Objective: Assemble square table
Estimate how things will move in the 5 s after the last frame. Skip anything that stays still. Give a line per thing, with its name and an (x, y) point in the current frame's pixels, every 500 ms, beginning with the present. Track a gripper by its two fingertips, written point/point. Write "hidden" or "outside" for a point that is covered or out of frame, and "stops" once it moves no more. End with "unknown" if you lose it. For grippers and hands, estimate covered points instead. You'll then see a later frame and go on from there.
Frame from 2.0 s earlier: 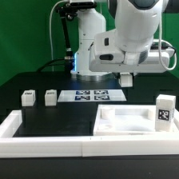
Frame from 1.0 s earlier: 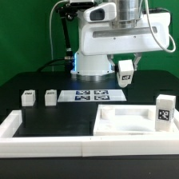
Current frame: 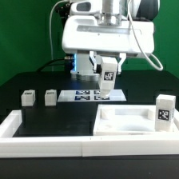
white table leg: (108, 77) (106, 79) (104, 82) (103, 84) (105, 92) (106, 95) (107, 102) (106, 108) (105, 109) (104, 109) (102, 109)
white table leg: (165, 113) (165, 113) (165, 113) (165, 113) (165, 113) (165, 113) (165, 113) (163, 113) stops
gripper: (100, 73)/(113, 74) (97, 73)/(111, 73) (95, 75)/(110, 75) (94, 83)/(109, 83) (96, 88)/(111, 88) (101, 92)/(116, 92) (99, 99)/(114, 99) (97, 104)/(112, 104) (96, 106)/(111, 106) (96, 106)/(112, 107) (87, 106)/(120, 107)

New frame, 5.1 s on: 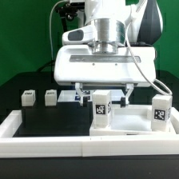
white table leg: (102, 109) (102, 109) (102, 109) (102, 109) (102, 109) (104, 109) (112, 110) stops
white table leg: (161, 113) (161, 113) (161, 113) (161, 113) (162, 113) (163, 112) (166, 108) stops
gripper: (87, 106)/(120, 107) (86, 95)/(120, 94) (87, 102)/(121, 100) (85, 103)/(118, 101) (94, 104)/(109, 102) (95, 103)/(109, 103) (102, 104)/(114, 105) (104, 103)/(111, 106) (101, 102)/(120, 107) (99, 104)/(131, 105) (98, 105)/(132, 102)

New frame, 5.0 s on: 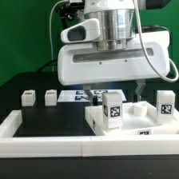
gripper: (98, 105)/(132, 102) (106, 105)/(121, 103) (105, 105)/(120, 103) (105, 105)/(118, 106) (107, 104)/(116, 107) (103, 103)/(124, 108) (98, 105)/(131, 106) (100, 106)/(134, 104) (97, 107)/(128, 103) (106, 106)/(120, 104) (105, 106)/(120, 105)

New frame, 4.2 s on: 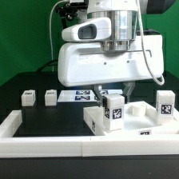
gripper: (102, 106)/(123, 104) (106, 106)/(120, 104) (105, 106)/(120, 106) (108, 105)/(119, 107) (111, 104)/(119, 108) (103, 103)/(127, 109) (100, 104)/(134, 106) (97, 105)/(131, 105) (99, 106)/(127, 104) (106, 105)/(121, 105) (106, 105)/(121, 106)

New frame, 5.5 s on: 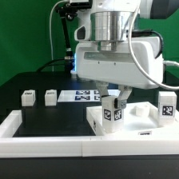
white square tabletop: (135, 119) (135, 120) (135, 120) (135, 120) (135, 120) (135, 120) (135, 120) (135, 120) (136, 121) (140, 121) (142, 122)
white table leg: (167, 109) (167, 109) (167, 110) (167, 110) (167, 110) (167, 110) (167, 111) (166, 111) (168, 112) (171, 113) (172, 113)
gripper: (107, 105)/(118, 107) (110, 104)/(116, 107) (106, 103)/(120, 109) (101, 103)/(129, 108) (96, 104)/(131, 106) (97, 105)/(130, 106) (106, 105)/(121, 105) (103, 105)/(118, 106) (103, 105)/(116, 107) (111, 104)/(117, 107) (113, 104)/(116, 107)

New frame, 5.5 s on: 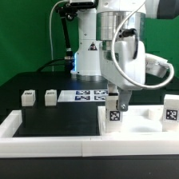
white square tabletop: (141, 122) (141, 122) (141, 122) (141, 122) (141, 122) (141, 122) (141, 122) (142, 122) (139, 121) (136, 120) (133, 119)
white table leg: (172, 113) (172, 113) (172, 113) (172, 113) (172, 113) (172, 113) (172, 113) (173, 114) (170, 112) (168, 110) (166, 108)
gripper: (113, 102)/(122, 109) (108, 102)/(130, 109) (113, 94)/(131, 99) (112, 94)/(130, 98) (114, 95)/(125, 101) (118, 96)/(129, 103) (123, 102)/(129, 110) (125, 108)/(130, 116) (125, 111)/(126, 113) (125, 112)/(125, 113) (111, 109)/(112, 110)

